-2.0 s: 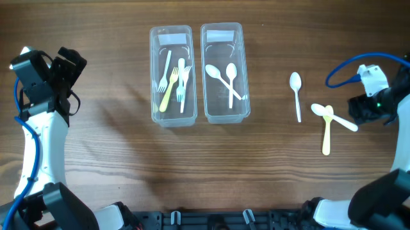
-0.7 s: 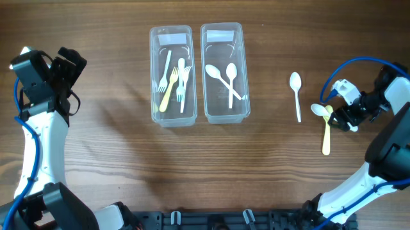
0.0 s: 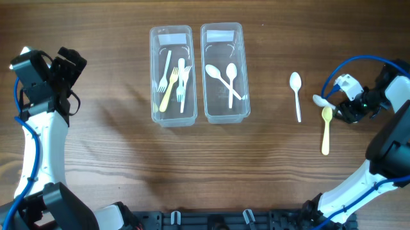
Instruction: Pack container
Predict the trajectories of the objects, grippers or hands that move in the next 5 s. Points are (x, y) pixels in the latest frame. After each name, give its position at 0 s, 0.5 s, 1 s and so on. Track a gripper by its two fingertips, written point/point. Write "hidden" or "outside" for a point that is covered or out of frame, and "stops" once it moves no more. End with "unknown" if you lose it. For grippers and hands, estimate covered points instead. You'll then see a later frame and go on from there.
white plastic spoon with wide handle: (334, 109) (336, 101) (333, 70) (258, 44) (228, 66) (225, 72) stops
yellow plastic spoon: (326, 129) (326, 129) (326, 129) hidden hidden hidden (326, 129) (326, 129) (323, 129) (326, 125) (283, 50)
robot's right gripper: (334, 115)/(346, 107) (339, 107)/(341, 106) (331, 83)/(332, 82) (257, 42)/(259, 41) (227, 55)/(240, 51) (326, 71)/(345, 73) (338, 121)/(356, 129) (328, 124)/(339, 127) (316, 119)/(329, 121) (325, 120)/(326, 120) (304, 33)/(306, 33)

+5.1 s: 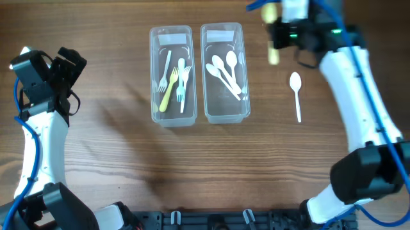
yellow plastic spoon: (272, 31) (232, 64) (217, 77) stops
white plastic spoon with thin handle: (297, 93) (297, 93) (297, 93) (297, 93) (302, 65) (222, 30) (225, 54) (227, 68) stops
robot's right gripper: (266, 27)/(268, 27) (216, 45)/(236, 36) (307, 61)/(327, 63) (288, 97)/(306, 99) (302, 66)/(302, 66) (224, 35)/(224, 35) (216, 50)/(234, 44) (262, 26)/(294, 23) (276, 24)/(308, 23) outside (375, 107)/outside

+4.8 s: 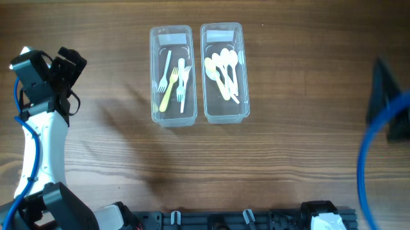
robot's left gripper: (59, 78)/(76, 53) (59, 78)/(76, 53) (59, 78)/(76, 53) (59, 78)/(76, 53) (59, 78)/(76, 53) (59, 78)/(76, 53) (62, 84)/(79, 58) (48, 121)/(86, 106) (96, 120)/(126, 114) (106, 124)/(135, 120) (107, 124)/(137, 121)
robot's right gripper: (379, 63)/outside (321, 105)/(370, 102) (299, 114)/(336, 113) (295, 120)/(332, 118) (292, 126)/(328, 125) stops

